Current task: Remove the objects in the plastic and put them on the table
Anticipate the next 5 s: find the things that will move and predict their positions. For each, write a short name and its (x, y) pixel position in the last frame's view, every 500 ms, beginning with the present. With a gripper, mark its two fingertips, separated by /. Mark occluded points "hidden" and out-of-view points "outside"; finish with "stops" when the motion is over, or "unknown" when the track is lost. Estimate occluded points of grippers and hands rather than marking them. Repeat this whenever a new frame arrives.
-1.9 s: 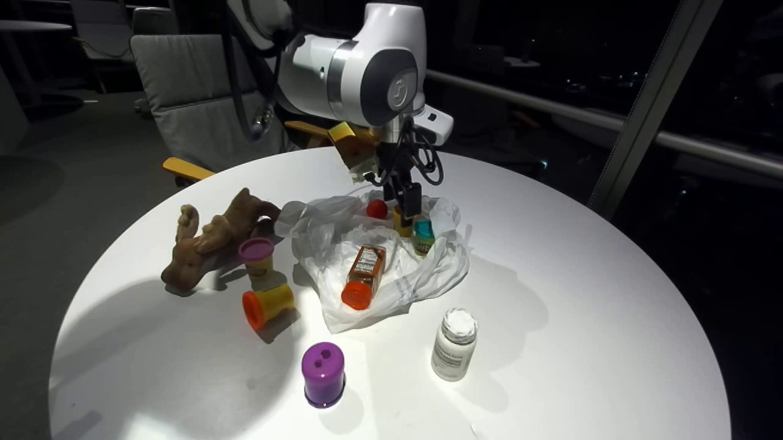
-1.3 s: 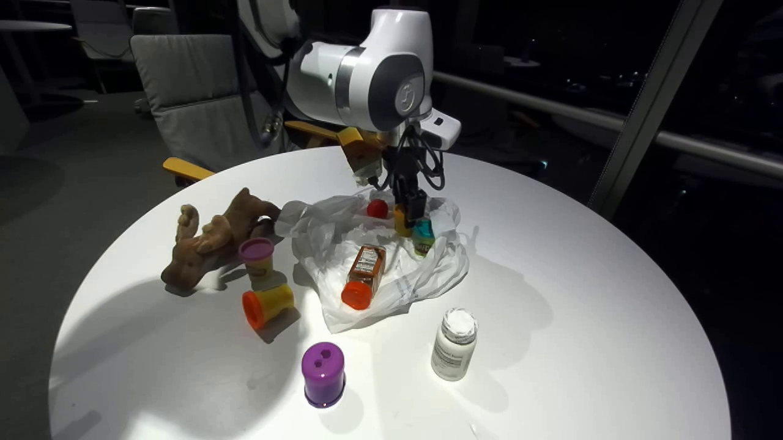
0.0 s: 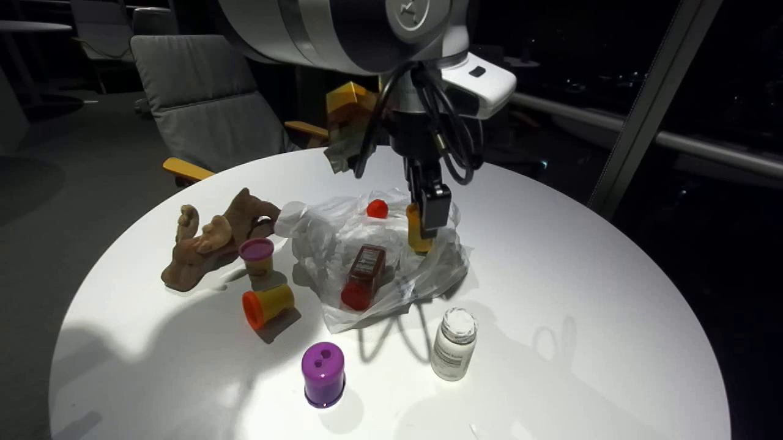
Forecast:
yellow tub with light orange lid: (420, 227) (459, 266) (467, 275) (479, 284) (492, 293) stops
gripper: (429, 237)/(420, 215) (468, 283)/(460, 253) (474, 289)/(465, 263) (477, 301)/(469, 277) (495, 309)/(488, 281) (479, 233)/(465, 192) (409, 193)/(393, 161) (407, 238)/(391, 208) (424, 245)/(410, 217) (434, 247)/(423, 225) (430, 240)/(422, 225)

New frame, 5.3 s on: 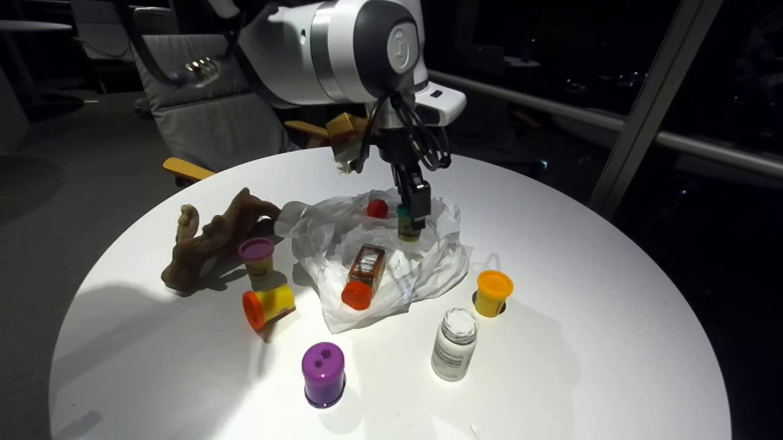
tub with teal lid: (409, 222) (390, 241) (365, 342) hidden hidden (418, 387) stops
gripper: (419, 229)/(410, 213) (403, 247)/(394, 225) (380, 361)/(374, 317) (416, 420)/(404, 362) outside/(416, 406) (429, 423)/(418, 371) (441, 416)/(422, 333) (391, 330)/(364, 265) (366, 210)/(339, 177) (378, 240)/(337, 222) (394, 266)/(346, 255)

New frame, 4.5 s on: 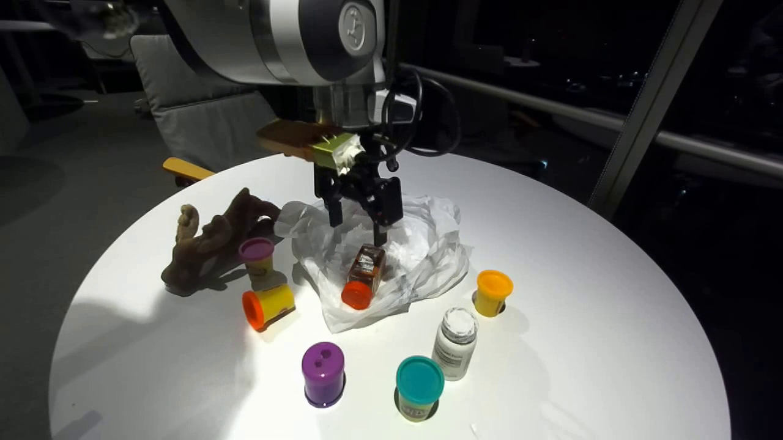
spice bottle with red cap: (363, 276) (363, 276) (363, 276) (364, 268) (358, 231) (289, 220) (196, 287) (189, 323) (196, 320) stops
gripper: (380, 243)/(338, 226) (394, 267)/(346, 256) (387, 286)/(347, 277) (379, 285)/(351, 279) (379, 242)/(350, 235) (298, 233)/(273, 223) (201, 303)/(180, 289) (189, 339)/(169, 324) (209, 332)/(179, 312) (265, 244)/(232, 219) (348, 212)/(316, 191)

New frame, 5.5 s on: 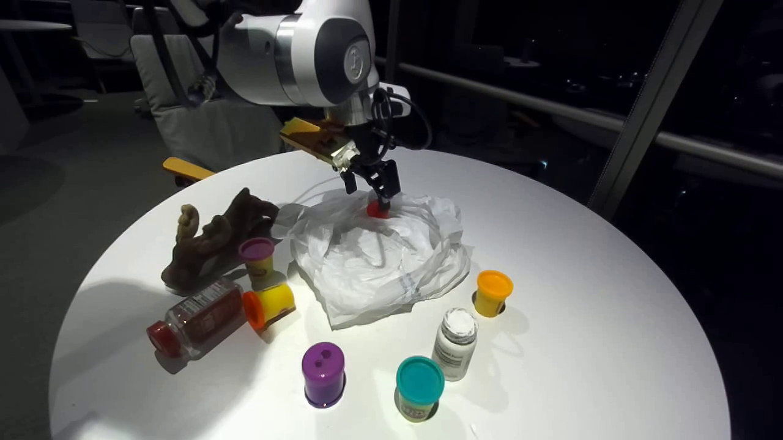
small red toy fruit: (377, 209) (377, 209) (380, 210) (384, 211) (388, 211) (369, 218) (351, 225) (307, 280) (285, 322) (283, 341) (283, 341)
gripper: (384, 210)/(352, 193) (389, 212)/(359, 196) (393, 216)/(366, 202) (394, 220)/(376, 210) (399, 217)/(384, 209) (380, 223)/(365, 213) (367, 233)/(350, 219) (322, 296)/(305, 275) (303, 335)/(283, 314) (304, 352)/(276, 330) (333, 291)/(288, 251)

